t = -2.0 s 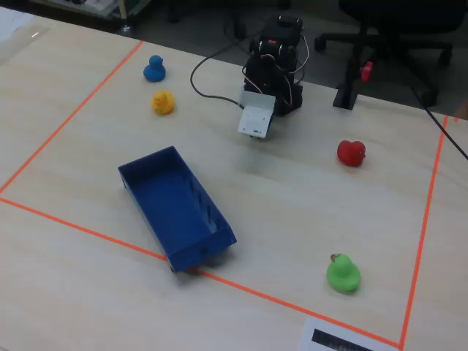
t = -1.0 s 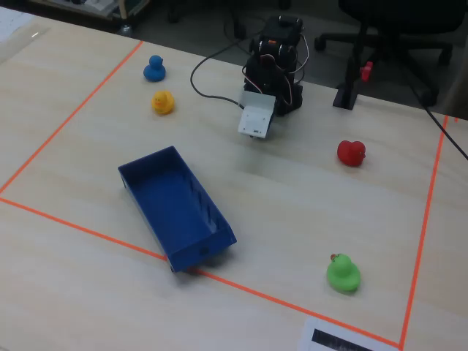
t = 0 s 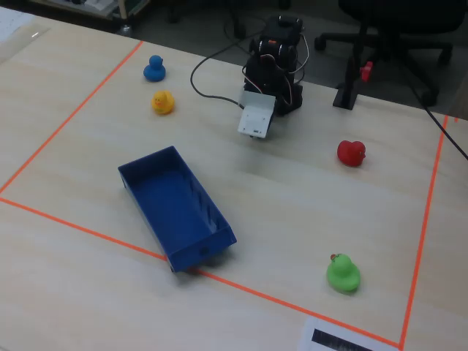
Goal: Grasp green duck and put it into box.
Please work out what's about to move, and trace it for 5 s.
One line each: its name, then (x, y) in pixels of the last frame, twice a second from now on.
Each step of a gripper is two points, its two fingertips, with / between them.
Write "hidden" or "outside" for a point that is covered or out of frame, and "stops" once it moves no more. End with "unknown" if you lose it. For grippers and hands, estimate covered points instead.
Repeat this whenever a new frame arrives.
green duck: (343, 273) (343, 273) (343, 273) (343, 273) (343, 273) (343, 273) (343, 273) (343, 273) (344, 273) (340, 273) (327, 269)
gripper: (254, 139)/(255, 139) (254, 139)/(255, 139) (256, 139)/(256, 139) (266, 140)/(266, 140) (309, 182)/(330, 180) (324, 236)/(359, 230) (319, 261)/(357, 256) (328, 269)/(366, 263) (332, 279)/(369, 273) (324, 283)/(358, 279) (327, 283)/(332, 282)

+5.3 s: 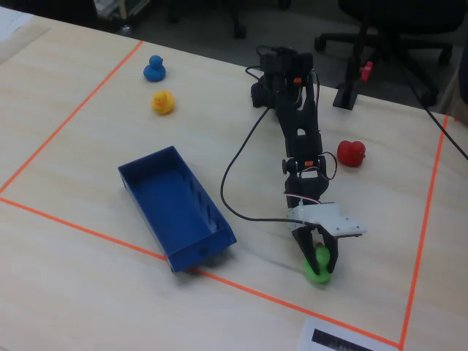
green duck: (319, 266) (226, 217) (133, 167) (151, 172) (170, 176) (171, 180) (175, 184) stops
gripper: (322, 278)/(326, 277) (243, 186)/(248, 186) (119, 172)/(122, 174) (152, 170)/(155, 172) (157, 183)/(160, 185) (153, 183)/(163, 190) (195, 125)/(195, 125) (232, 123)/(232, 123) (245, 131)/(245, 131) (249, 134)/(249, 134) (249, 137)/(249, 137)

